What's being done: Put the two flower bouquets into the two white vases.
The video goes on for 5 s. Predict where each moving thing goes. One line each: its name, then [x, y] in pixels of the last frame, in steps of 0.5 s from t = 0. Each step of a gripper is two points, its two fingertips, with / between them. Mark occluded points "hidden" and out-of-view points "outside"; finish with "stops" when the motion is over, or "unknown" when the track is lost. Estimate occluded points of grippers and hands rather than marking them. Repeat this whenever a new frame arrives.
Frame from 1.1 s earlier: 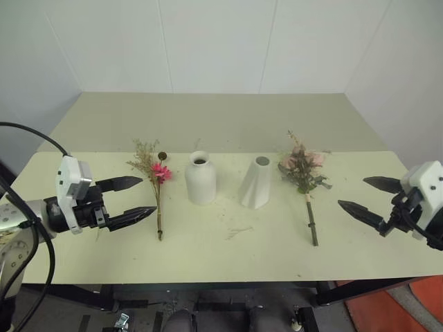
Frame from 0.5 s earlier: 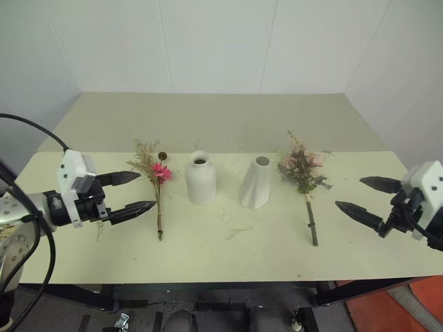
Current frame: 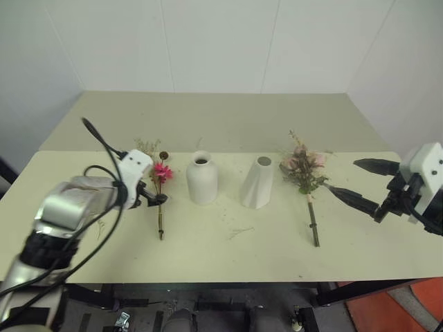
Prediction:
bouquet with bright pink flower and dried grass: [155, 181] [155, 181] [156, 141] [166, 60] [205, 56] [214, 86] [222, 113] stops
bouquet of pale pink roses: [305, 180] [305, 180] [305, 180] [305, 180] [305, 180] [305, 180] [305, 180] [305, 180] [305, 180] [308, 178] [330, 113]
left gripper: [150, 190]/[167, 199] [151, 195]/[164, 198] [156, 159]/[160, 161] [174, 97]/[178, 98] [212, 90]/[216, 92] [215, 111]/[219, 116] [198, 130]/[208, 145] [164, 160]/[174, 185] [176, 166]/[178, 198] [177, 170]/[179, 206] [180, 169]/[181, 203]
right gripper: [353, 163]/[327, 187] [350, 163]/[326, 190] [347, 164]/[323, 191] [345, 164]/[322, 191] [343, 166]/[318, 193] [344, 167]/[319, 194] [343, 168]/[319, 194] [337, 177]/[315, 199] [317, 193]/[298, 206] [311, 191]/[303, 196] [318, 139]/[314, 141]

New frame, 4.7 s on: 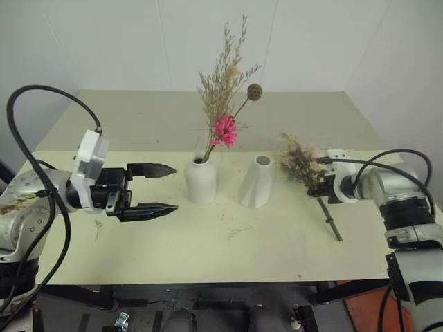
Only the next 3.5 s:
bouquet with bright pink flower and dried grass: [222, 113] [222, 113] [222, 113] [222, 113] [213, 118] [208, 122] stops
bouquet of pale pink roses: [310, 178] [343, 69] [318, 65] [292, 61] [282, 76] [279, 99] [281, 106] [284, 114]
left gripper: [177, 171]/[179, 207] [181, 167]/[183, 201] [183, 167]/[185, 199] [185, 166]/[187, 198] [186, 166]/[187, 198] [182, 166]/[184, 198] [175, 169]/[178, 200] [167, 172]/[172, 202]
right gripper: [310, 190]/[307, 193] [323, 105]/[319, 107] [300, 103]/[295, 104] [276, 101]/[272, 102] [273, 111]/[252, 116] [290, 135]/[261, 146] [318, 157]/[291, 173] [345, 178]/[321, 199]

